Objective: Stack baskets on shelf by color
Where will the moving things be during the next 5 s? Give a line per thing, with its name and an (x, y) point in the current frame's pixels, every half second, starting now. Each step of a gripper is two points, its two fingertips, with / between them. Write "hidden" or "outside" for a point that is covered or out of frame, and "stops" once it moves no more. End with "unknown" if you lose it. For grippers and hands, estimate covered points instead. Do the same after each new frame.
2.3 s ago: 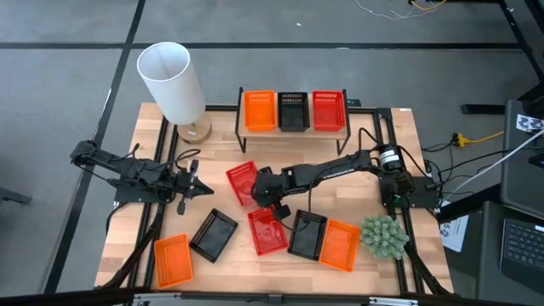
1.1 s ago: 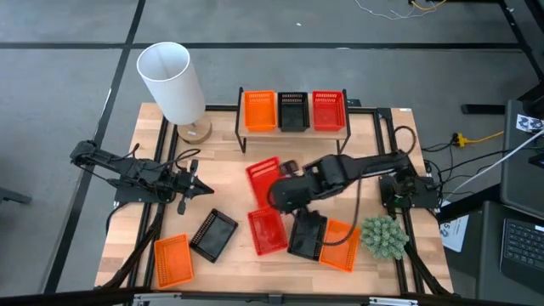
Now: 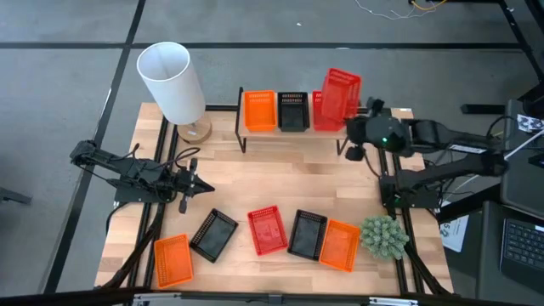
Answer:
red plastic basket: (340, 94) (334, 82) (329, 99) (329, 103) (330, 107) stops
black plastic basket: (213, 235) (213, 235) (213, 235) (213, 235) (213, 235) (213, 235) (213, 235) (213, 235) (218, 228) (228, 214) (232, 208)
robot's left gripper: (215, 190)/(215, 190) (215, 190)/(215, 190) (215, 189)/(215, 189) (215, 189)/(215, 189) (215, 189)/(215, 189) (215, 189)/(215, 189) (213, 191)/(213, 191) (215, 215)/(215, 215) (225, 227)/(225, 227) (246, 181)/(246, 181) (199, 226)/(199, 226)
robot's right gripper: (344, 120)/(344, 120) (338, 104)/(338, 104) (338, 117)/(338, 117) (340, 121)/(340, 121) (340, 123)/(341, 116) (334, 134)/(335, 127) (331, 184)/(330, 178) (329, 201)/(327, 195) (329, 204)/(328, 197) (330, 207)/(328, 200) (335, 211)/(332, 204)

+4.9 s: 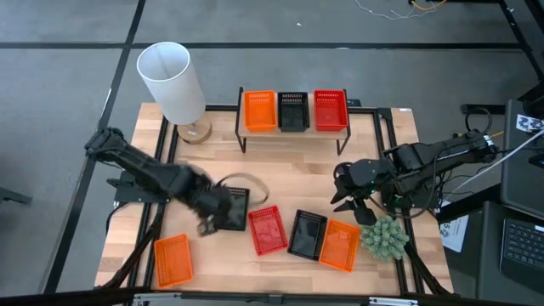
red plastic basket: (268, 229) (268, 229) (269, 229) (278, 226) (282, 224) stops
black plastic basket: (232, 208) (232, 208) (234, 207) (247, 199) (258, 192) stops
orange plastic basket: (173, 261) (174, 260) (185, 252) (218, 219) (225, 201) stops
robot's left gripper: (213, 212)/(213, 212) (175, 260)/(175, 260) (197, 238)/(197, 238) (231, 205)/(231, 205) (227, 185)/(227, 185) (211, 194)/(211, 194) (220, 195)/(220, 195) (223, 194)/(223, 194) (226, 187)/(226, 187) stops
robot's right gripper: (335, 212)/(332, 205) (334, 213)/(332, 205) (334, 215)/(332, 207) (334, 215)/(332, 207) (335, 214)/(334, 207) (302, 214)/(301, 206) (259, 215)/(259, 207) stops

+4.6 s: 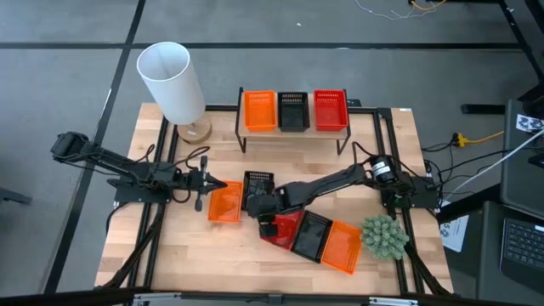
black plastic basket: (258, 192) (256, 192) (253, 192) (248, 189) (257, 178) (284, 139) (295, 118) (295, 109) (295, 99) (294, 104) (294, 109)
robot's right gripper: (257, 214)/(258, 207) (259, 215)/(259, 209) (258, 212)/(258, 212) (252, 211)/(252, 211) (268, 205)/(268, 205) (296, 179)/(296, 179) (301, 126)/(301, 126) (297, 127)/(297, 127) (298, 122)/(298, 122) (300, 124)/(300, 122) (299, 126)/(300, 119)

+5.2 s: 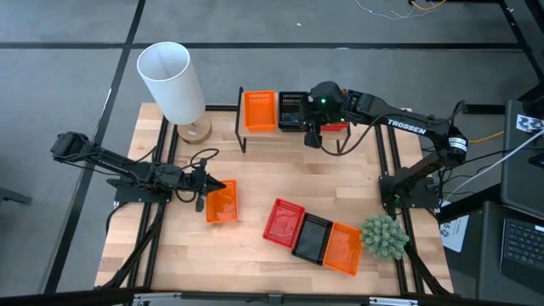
black plastic basket: (312, 239) (312, 239) (312, 239) (312, 239) (312, 239) (312, 239) (312, 239) (312, 239) (312, 239) (314, 215) (311, 193)
robot's right gripper: (296, 126)/(297, 118) (298, 125)/(300, 117) (297, 124)/(299, 116) (298, 121)/(300, 112) (298, 122)/(300, 113) (298, 124)/(300, 116) (312, 203)/(311, 196) (310, 244)/(311, 236) (310, 246)/(313, 238) (310, 209)/(312, 201) (294, 180)/(296, 173)

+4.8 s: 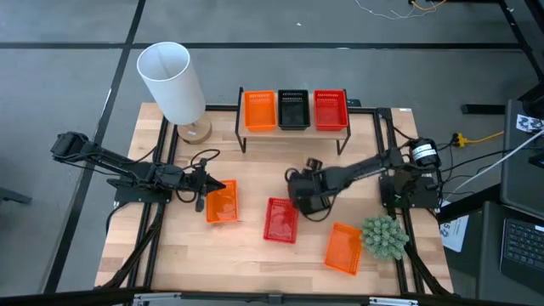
black plastic basket: (312, 194) (310, 191) (308, 188) (308, 187) (314, 184) (306, 149) (301, 107) (297, 91) (294, 99) (294, 103) (294, 106)
robot's right gripper: (298, 186)/(301, 179) (304, 196)/(305, 188) (317, 210)/(316, 202) (315, 211)/(313, 203) (316, 205)/(316, 205) (304, 191)/(304, 191) (302, 125)/(302, 125) (292, 115)/(292, 115) (294, 121)/(294, 121) (295, 121)/(295, 120) (294, 124)/(295, 116)

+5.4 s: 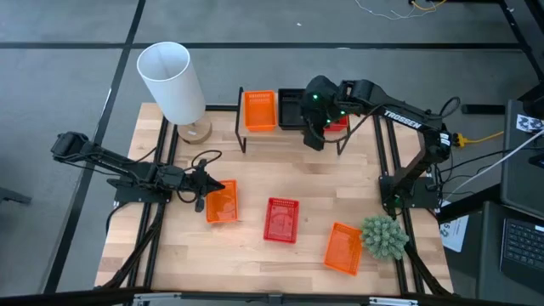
red plastic basket: (281, 220) (281, 220) (281, 220) (281, 220) (281, 220) (281, 220) (282, 219) (283, 217) (278, 201) (312, 141) (345, 87)
orange plastic basket: (343, 248) (343, 248) (343, 248) (335, 231) (323, 202) (320, 189) stops
robot's right gripper: (302, 134)/(304, 126) (332, 196)/(333, 188) (335, 246)/(337, 237) (331, 231)/(334, 223) (316, 181)/(319, 174) (305, 226)/(305, 216) (281, 244)/(280, 234) (283, 243)/(283, 234) (276, 232)/(276, 232) (294, 169)/(294, 168) (342, 112)/(342, 112)

